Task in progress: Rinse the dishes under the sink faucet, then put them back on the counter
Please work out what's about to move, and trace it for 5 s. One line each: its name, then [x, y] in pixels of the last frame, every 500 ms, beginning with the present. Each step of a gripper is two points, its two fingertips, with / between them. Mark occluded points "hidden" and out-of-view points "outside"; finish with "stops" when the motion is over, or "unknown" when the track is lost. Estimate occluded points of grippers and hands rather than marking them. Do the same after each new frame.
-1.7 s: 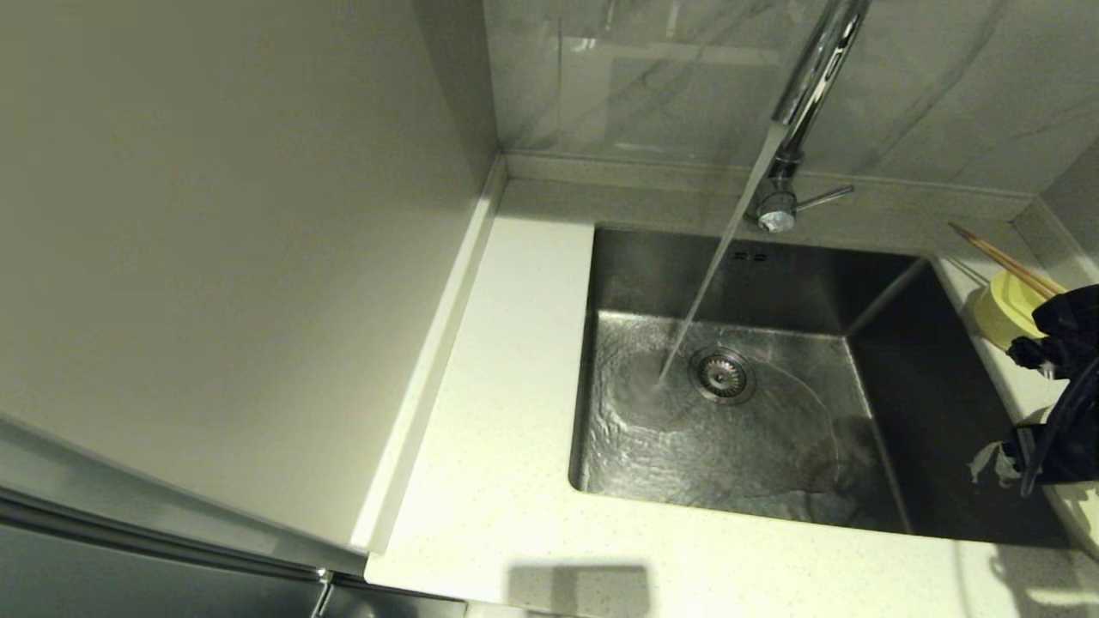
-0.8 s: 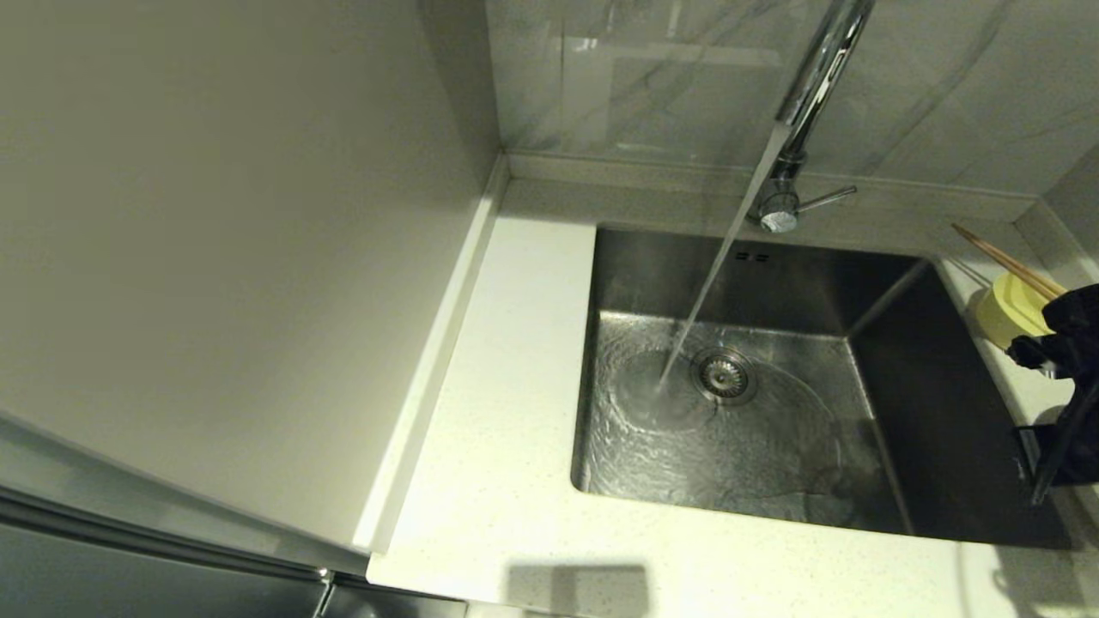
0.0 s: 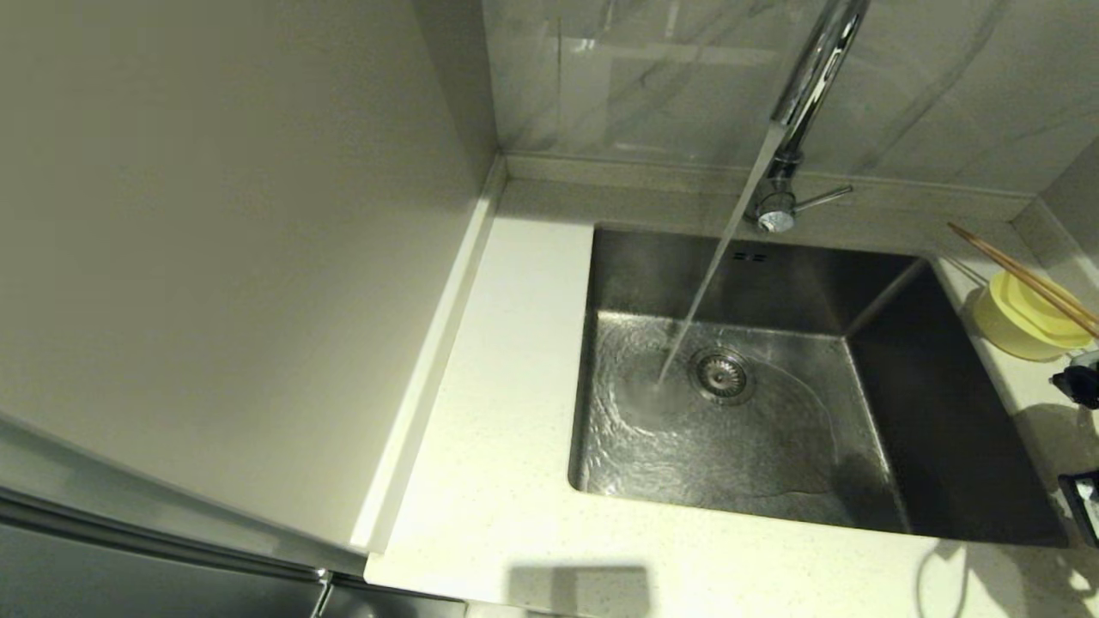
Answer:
beige plate: hidden [994, 378] [907, 351] [814, 323] [761, 306] [742, 289] [738, 289] [810, 341] [862, 360] [836, 312] [795, 285]
robot's right gripper: [1094, 489]/outside [982, 444]/[986, 441] [880, 399]/[881, 395] [821, 374]/[822, 370] [775, 353]/[776, 349] [747, 337]/[748, 333] [738, 328]/[739, 325] [809, 384]/[811, 380] [857, 377]/[860, 376] [824, 286]/[827, 286] [794, 234]/[797, 236]

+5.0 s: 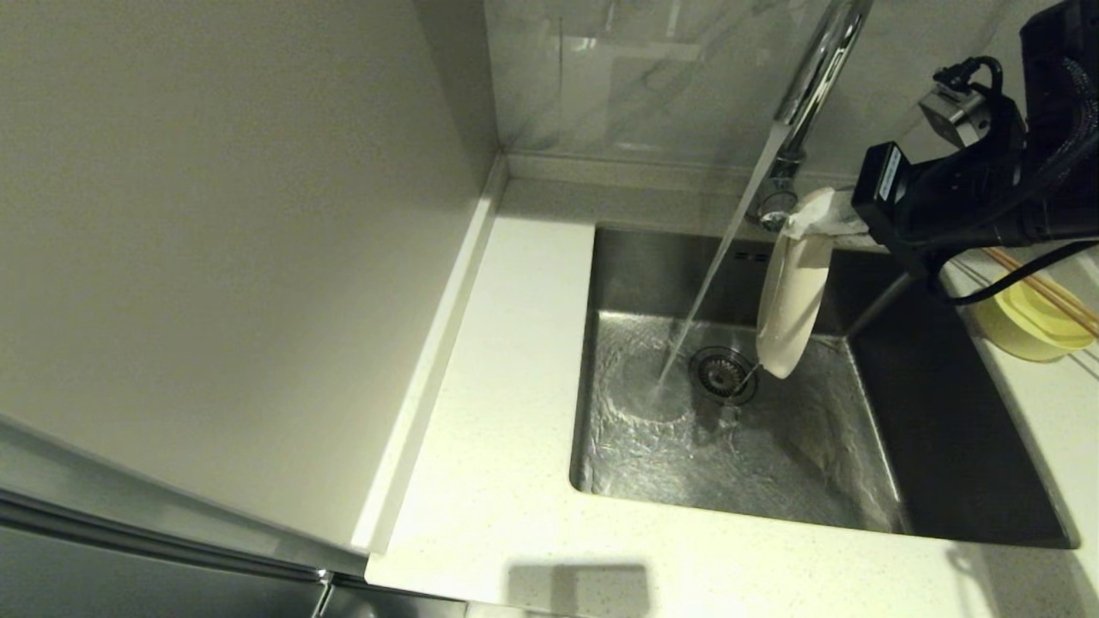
beige plate: [795, 285] [779, 261] [771, 255] [765, 251] [766, 249] [761, 247] [773, 275] [884, 278] [960, 218] [999, 300] [1043, 294]
robot's right gripper: [794, 234]/[797, 236] [779, 212]/[781, 215] [766, 205]/[769, 208] [766, 201]/[768, 204] [768, 197]/[770, 199] [763, 193]/[766, 196] [772, 222]/[774, 225] [865, 255]/[868, 256] [941, 191]/[945, 193] [984, 269]/[988, 271] [1027, 269]/[1031, 270]

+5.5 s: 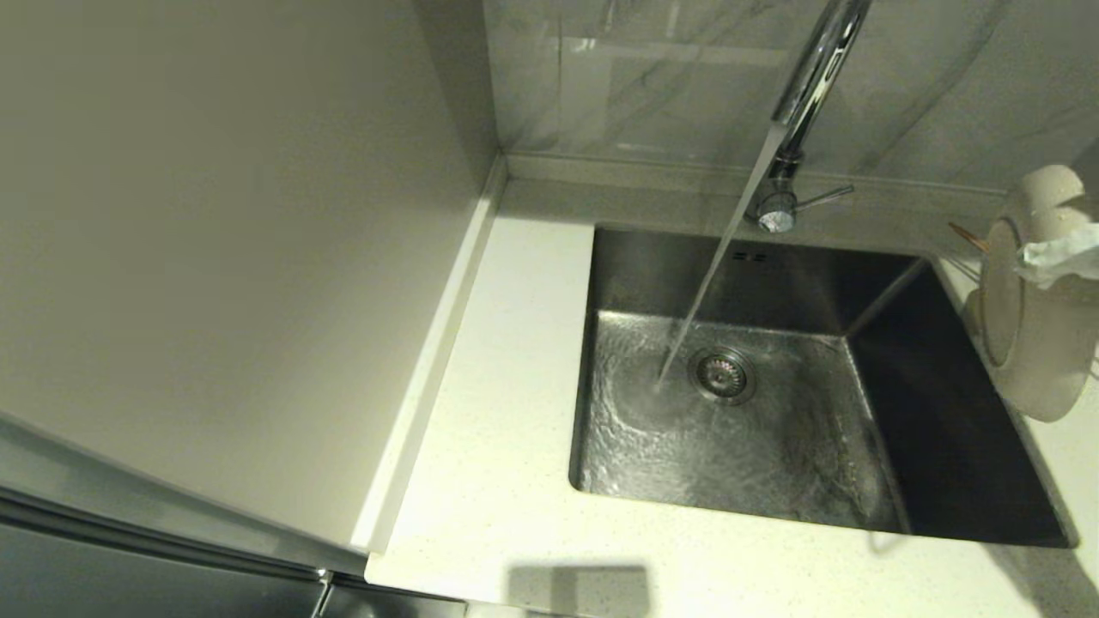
beige plate: [1039, 294] [1008, 245] [998, 182] [1036, 349] [1096, 452] hidden hidden [1078, 524] stops
robot's right gripper: [1026, 257]/[1030, 258] [1009, 189]/[1013, 190] [991, 140]/[995, 142] [1002, 344]/[1008, 342] outside outside outside [1064, 544]/outside [1050, 554]/outside [1060, 504]/outside outside

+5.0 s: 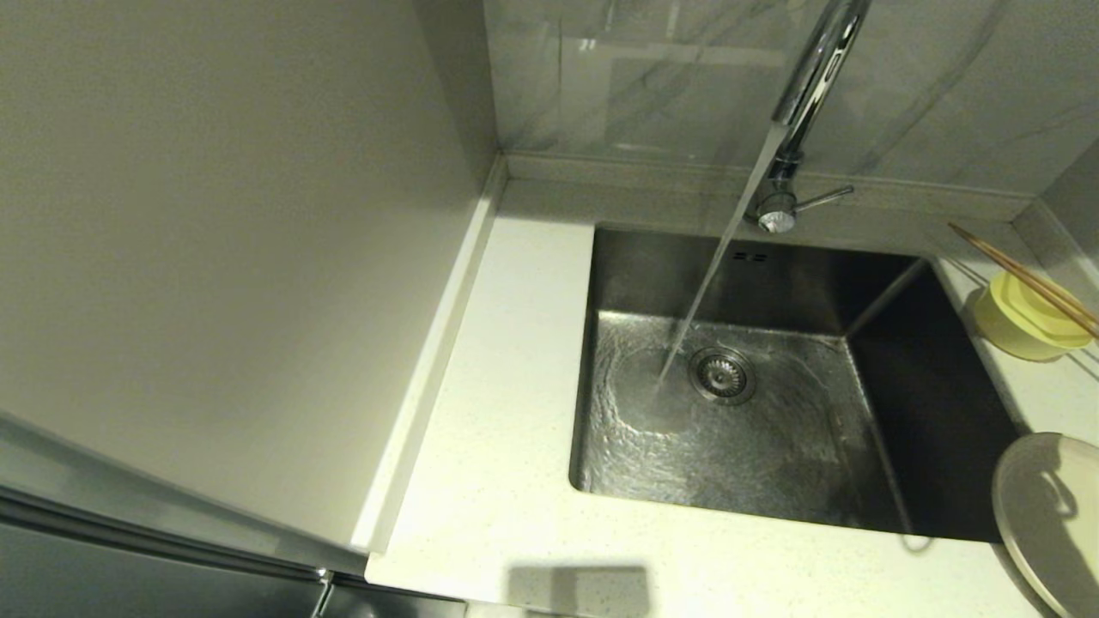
robot's right gripper: outside outside outside [1047, 310]/outside [1023, 300]/outside [1027, 294]/outside [1027, 295]/outside [1027, 293]/outside [1030, 301]/outside stops

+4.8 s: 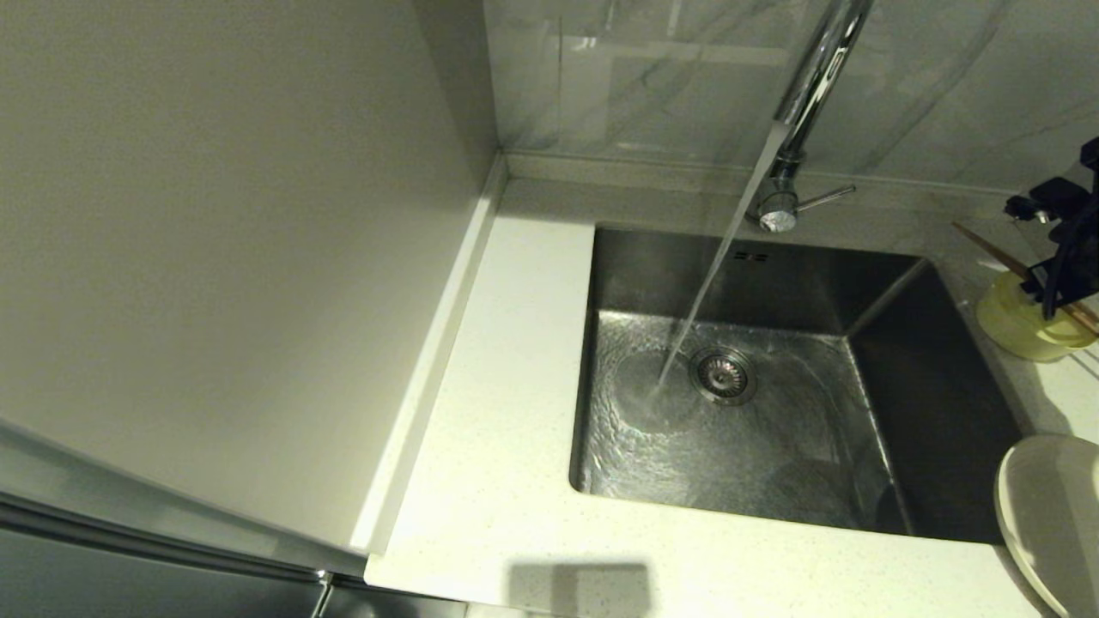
yellow plastic bowl: [1034, 316] [1034, 316] [1034, 316] [1034, 316] [1034, 316] [1034, 316] [1034, 316] [1034, 316] [1034, 316] [1023, 306] [1006, 288]
robot's right gripper: [1028, 305]/outside [1027, 310]/outside [1063, 300]/[1088, 291] [1086, 289]/[1088, 288] [1073, 280]/[1075, 279] [1021, 296]/[1023, 295] [1004, 302]/[1026, 299] [977, 315]/[1043, 305] [968, 329]/[1029, 320] [999, 324]/[1001, 324] [991, 306]/[993, 306]

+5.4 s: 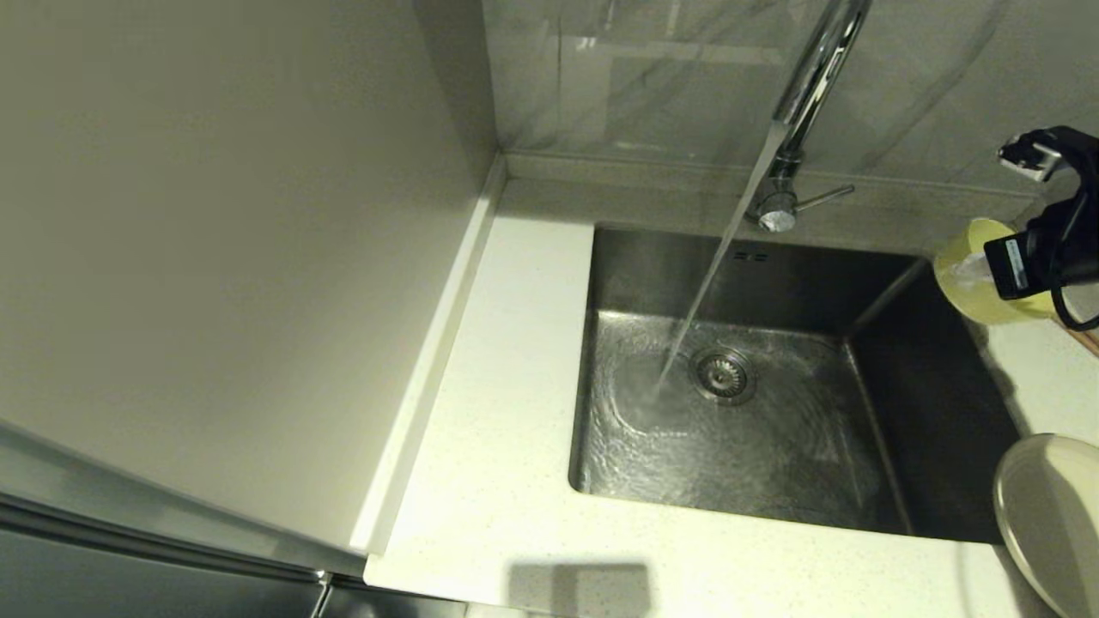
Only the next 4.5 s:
yellow plastic bowl: [993, 275] [874, 256] [855, 228] [840, 221] [826, 218] [814, 217] [804, 208] [792, 214] [786, 214] [781, 213]
robot's right gripper: [957, 279]/[959, 279] [859, 238]/[860, 238] [855, 183]/[856, 184] [856, 153]/[857, 156] [844, 168]/[844, 170] [833, 160]/[833, 162] [826, 154]/[826, 157] [812, 160]/[812, 162] [805, 160]/[805, 163] [800, 158]/[800, 161]

